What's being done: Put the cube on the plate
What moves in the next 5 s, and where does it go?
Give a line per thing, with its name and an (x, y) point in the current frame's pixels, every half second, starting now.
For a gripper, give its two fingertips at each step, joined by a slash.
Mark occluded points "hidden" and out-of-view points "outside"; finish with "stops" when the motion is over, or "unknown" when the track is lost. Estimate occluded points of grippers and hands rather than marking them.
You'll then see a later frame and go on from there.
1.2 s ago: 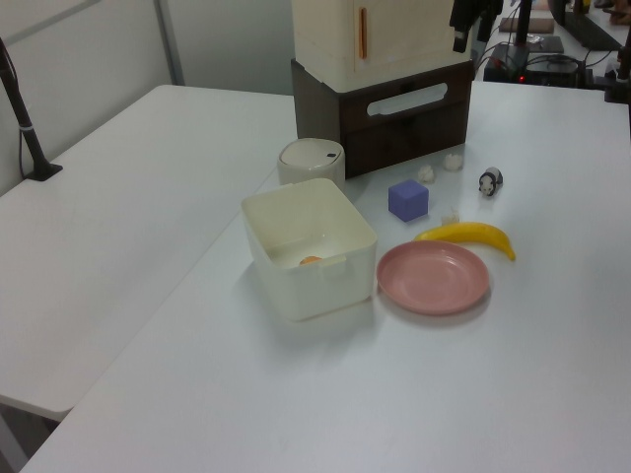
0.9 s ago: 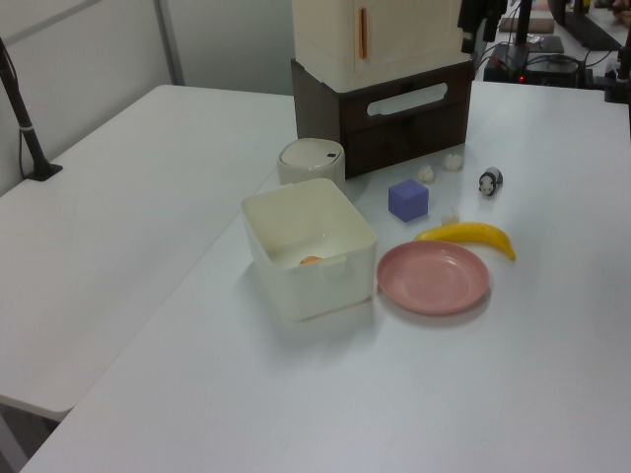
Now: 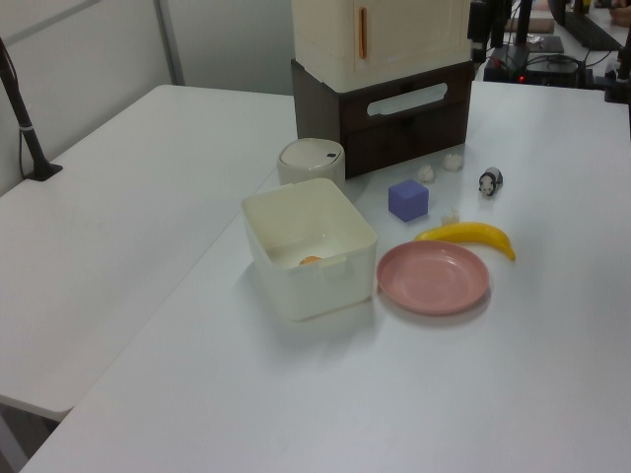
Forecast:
black robot gripper: (478, 62)/(496, 47) (468, 58)/(484, 42) (467, 56)/(483, 41) (468, 56)/(484, 41) (482, 55)/(495, 40) (495, 46)/(508, 32) (485, 64)/(497, 48) (465, 98)/(483, 80) (434, 141)/(464, 125) (403, 176)/(443, 168) (389, 200)/(426, 188)

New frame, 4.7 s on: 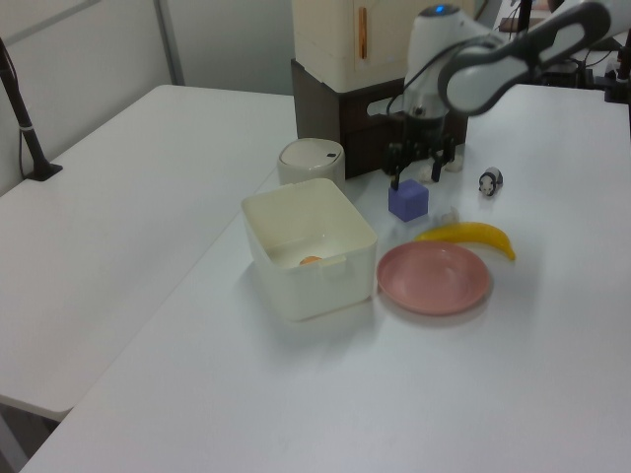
purple cube: (408, 200) (403, 202) (400, 191) (417, 151) (449, 182) (444, 257) (436, 280) stops
black robot gripper: (394, 189)/(435, 181) (387, 205)/(422, 191) (384, 201)/(415, 183) (399, 163)/(434, 144) (434, 191)/(466, 168) (447, 218)/(484, 190) (450, 222)/(488, 192) (457, 165)/(495, 138) (490, 75)/(518, 58) (493, 48)/(515, 34) (484, 47)/(505, 32)

